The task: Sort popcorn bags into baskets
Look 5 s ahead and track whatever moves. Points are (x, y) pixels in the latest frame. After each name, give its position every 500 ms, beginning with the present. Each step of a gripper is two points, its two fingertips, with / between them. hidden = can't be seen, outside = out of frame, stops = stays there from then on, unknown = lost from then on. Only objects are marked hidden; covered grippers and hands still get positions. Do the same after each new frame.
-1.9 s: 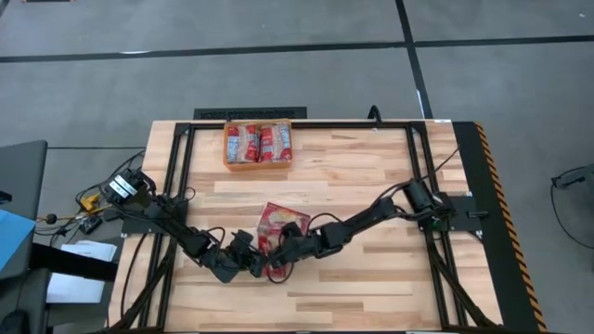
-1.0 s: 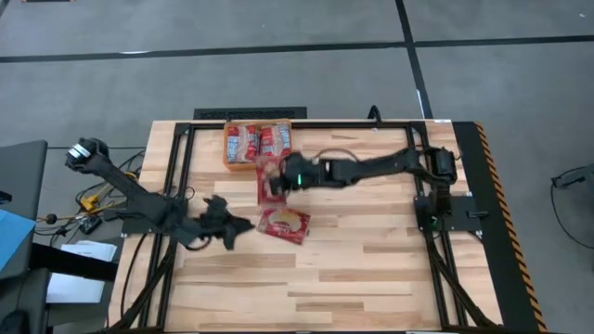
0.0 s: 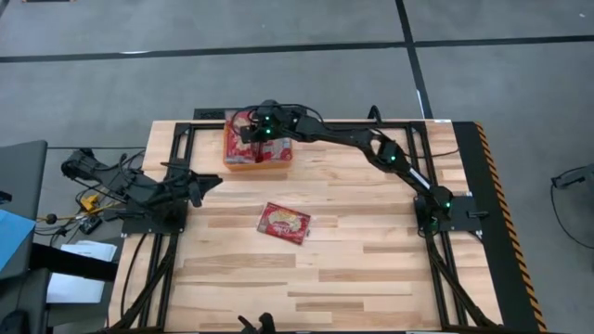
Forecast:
robot's left gripper: (220, 175)/(222, 179) (217, 169)/(220, 172) stops
robot's right gripper: (242, 135)/(243, 135) (243, 135)/(245, 134) (242, 135)/(249, 133) (248, 145)/(254, 141) (256, 138)/(260, 135) (254, 151)/(257, 146) (250, 152)/(253, 147) (251, 147)/(254, 143) (250, 148)/(254, 144) (250, 147)/(254, 144) (245, 139)/(249, 135)

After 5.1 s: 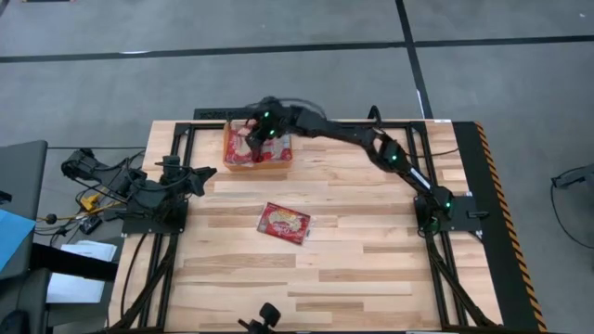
red popcorn bag: (284, 224) (284, 224) (284, 224) (284, 224) (284, 224) (282, 225) (282, 222) (279, 203) (275, 160) (272, 135) (273, 138)
robot's left gripper: (213, 167)/(217, 169) (223, 186)/(228, 190) (240, 208)/(243, 210) (256, 230)/(259, 234) (277, 240)/(279, 242) (282, 239)/(283, 240) (282, 241)/(282, 242) (277, 240)/(278, 241) (265, 216)/(266, 216) (257, 208)/(258, 209) (257, 207)/(258, 208)
robot's right gripper: (247, 135)/(251, 131) (302, 178)/(306, 172) (322, 217)/(332, 210) (301, 217)/(308, 209) (293, 223)/(298, 214) (291, 231)/(295, 222) (291, 224)/(291, 223) (290, 202)/(290, 202) (288, 144)/(289, 144) (281, 140)/(283, 140) (284, 142)/(290, 142)

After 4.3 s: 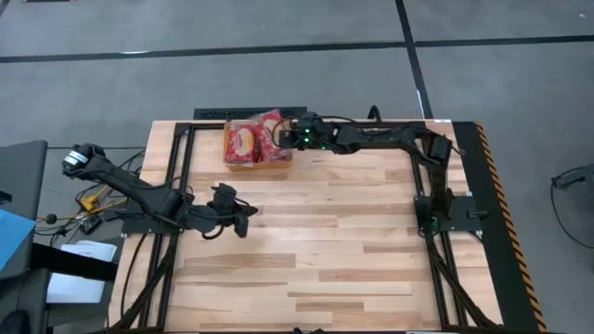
robot's left gripper: (258, 209)/(259, 209) (257, 208)/(258, 209) (256, 207)/(258, 208) (246, 184)/(247, 186) (218, 173)/(218, 175) (197, 169)/(196, 171) (227, 205)/(226, 207) stops
robot's right gripper: (282, 140)/(283, 140) (287, 140)/(289, 140) (285, 146)/(294, 145) (303, 137)/(309, 127) (366, 129)/(369, 118) (383, 153)/(380, 146) (370, 186)/(368, 179) (368, 194)/(367, 186) stops

